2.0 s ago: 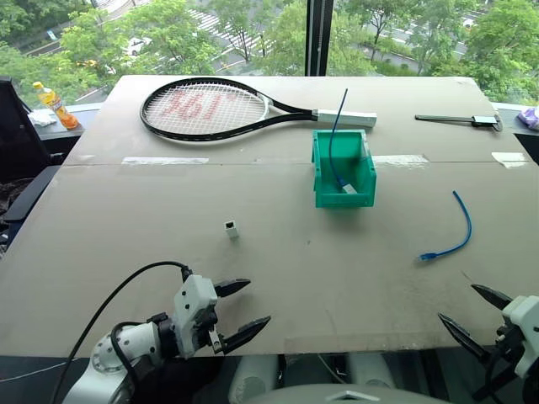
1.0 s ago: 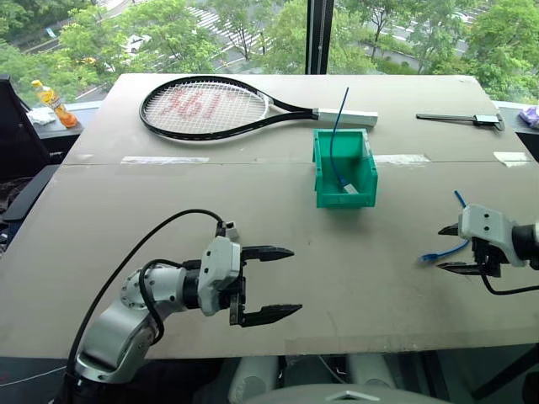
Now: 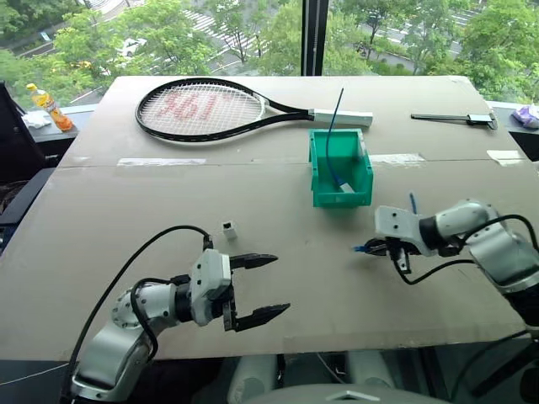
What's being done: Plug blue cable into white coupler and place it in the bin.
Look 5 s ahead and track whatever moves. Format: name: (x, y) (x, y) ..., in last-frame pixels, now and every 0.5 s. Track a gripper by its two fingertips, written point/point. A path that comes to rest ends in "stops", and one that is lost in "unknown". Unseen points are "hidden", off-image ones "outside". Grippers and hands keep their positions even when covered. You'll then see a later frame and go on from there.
blue ethernet cable: (407, 233) (387, 232) (389, 232) (389, 233) (396, 230) (417, 213) (419, 204) (421, 198) (419, 194) (400, 190) (405, 192)
left gripper: (278, 258)/(291, 305) (281, 241)/(296, 282) (313, 232)/(325, 270) (333, 227)/(344, 256) (346, 239)/(349, 246) (362, 219)/(364, 228) (359, 212)/(362, 222) (340, 202)/(347, 220) (296, 183)/(310, 220) (225, 200)/(242, 227) (231, 205)/(241, 235)
right gripper: (364, 245)/(364, 251) (355, 242)/(353, 256) (398, 238)/(383, 280) (437, 250)/(413, 290) (430, 253)/(399, 278) (381, 234)/(363, 235) (368, 208)/(363, 204) (365, 204)/(362, 202) (366, 201)/(363, 199) (350, 201)/(347, 199) (353, 204)/(349, 202)

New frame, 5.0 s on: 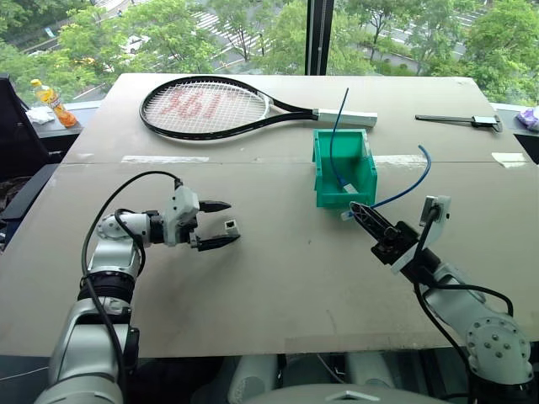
blue ethernet cable: (405, 192) (399, 176) (386, 160) (334, 165) (320, 173) (315, 177) (308, 182) (311, 165) (326, 114) (322, 91) (322, 148)
white coupler: (232, 229) (270, 230) (316, 231) (324, 234) (323, 234) (322, 234) (321, 234) (323, 222) (345, 179) (356, 153) (348, 179)
left gripper: (232, 205)/(241, 236) (273, 219)/(279, 238) (319, 227)/(324, 239) (325, 230)/(329, 242) (324, 230)/(328, 243) (323, 230)/(328, 243) (321, 230)/(326, 244) (325, 219)/(330, 231) (349, 179)/(353, 186) (366, 148)/(371, 155) (354, 139)/(360, 147)
right gripper: (353, 204)/(349, 202) (351, 204)/(347, 206) (347, 206)/(343, 212) (329, 213)/(328, 221) (320, 217)/(319, 224) (317, 220)/(317, 227) (315, 222)/(314, 230) (331, 221)/(327, 231) (403, 219)/(383, 233) (467, 215)/(421, 239) (463, 208)/(415, 234)

